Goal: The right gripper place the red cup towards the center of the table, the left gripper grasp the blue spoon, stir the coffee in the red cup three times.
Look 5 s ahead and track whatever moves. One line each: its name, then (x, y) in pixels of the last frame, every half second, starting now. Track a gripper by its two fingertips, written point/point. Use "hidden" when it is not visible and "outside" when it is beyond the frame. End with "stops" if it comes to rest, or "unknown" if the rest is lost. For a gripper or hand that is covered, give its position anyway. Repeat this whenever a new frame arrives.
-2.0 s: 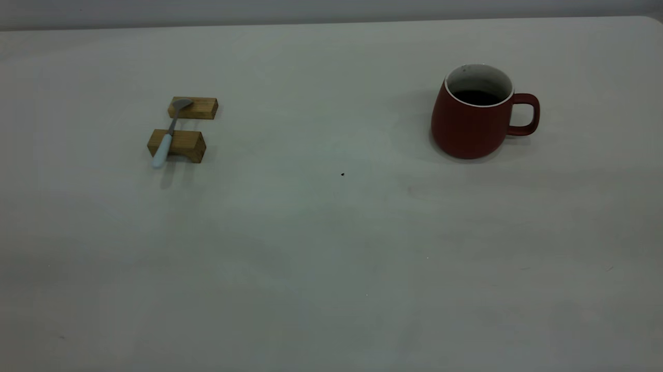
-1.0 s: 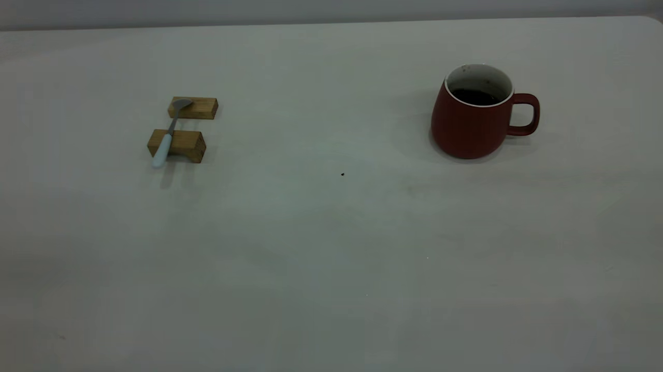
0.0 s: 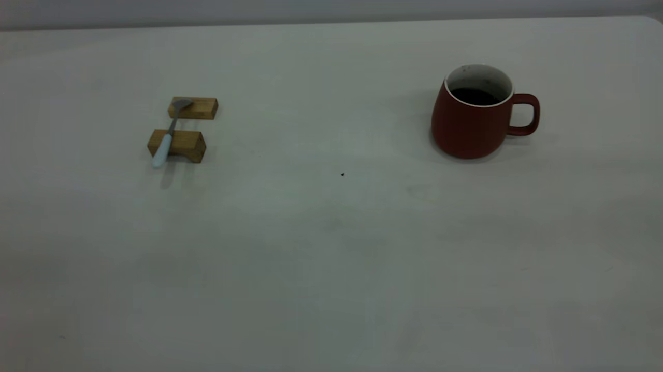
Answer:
red cup: (480, 112) (480, 112) (480, 112) (480, 112) (480, 112) (477, 109) (462, 110) (408, 115) (345, 121) (329, 122) (329, 122)
robot's right gripper: outside outside (610, 34)/(662, 19) (550, 80)/(578, 57) (531, 113)/(536, 83) (513, 116)/(512, 82) (503, 132)/(502, 99) (430, 134)/(428, 99) (363, 143)/(363, 108) (413, 97)/(424, 68) outside

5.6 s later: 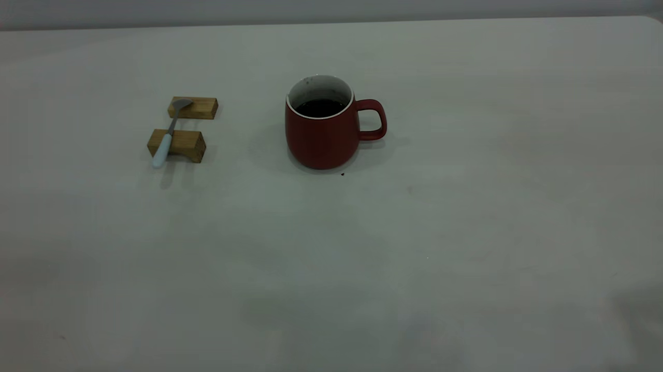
robot's left gripper: outside outside outside outside outside outside outside outside outside (42, 122)/(87, 118) (118, 140)/(157, 136)

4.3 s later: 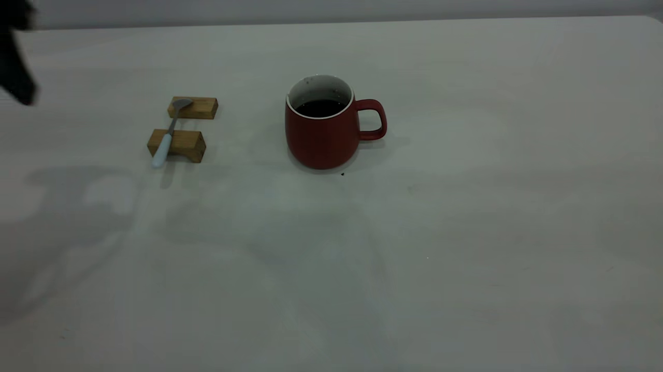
blue-handled spoon: (171, 133) (171, 133) (171, 133) (171, 133) (170, 131) (169, 126) hidden hidden (329, 6) (327, 34) (345, 72)
robot's left gripper: outside/(36, 97) (93, 138)/(133, 133) (132, 138)/(170, 134) (139, 169)/(175, 166) (152, 172)/(181, 169) (180, 141)/(190, 139) (287, 38)/(294, 27) outside outside outside (381, 47)/(379, 42)

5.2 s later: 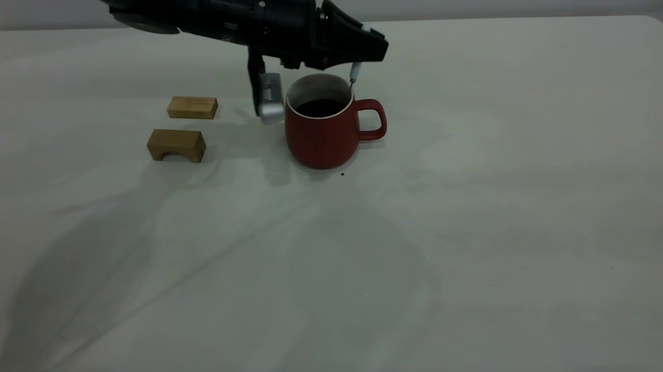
blue-handled spoon: (350, 85) (338, 74) (328, 76) (328, 80) (335, 83) (318, 83) (329, 84) (334, 85) (339, 94) stops
robot's left gripper: (383, 60)/(381, 55) (363, 45)/(360, 39) (373, 70)/(371, 64) (364, 56)/(361, 50) (370, 82)/(369, 76) (355, 51)/(353, 45) (370, 67)/(369, 60) (369, 68)/(368, 60) (363, 96)/(365, 63) (287, 88)/(314, 56) outside

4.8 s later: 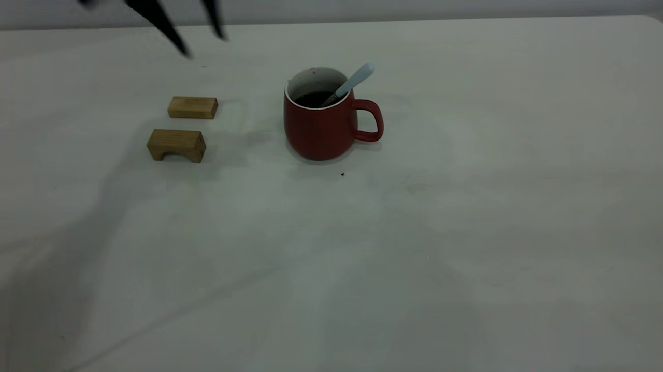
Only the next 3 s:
robot's left gripper: (181, 50)/(218, 34) outside outside outside outside outside outside

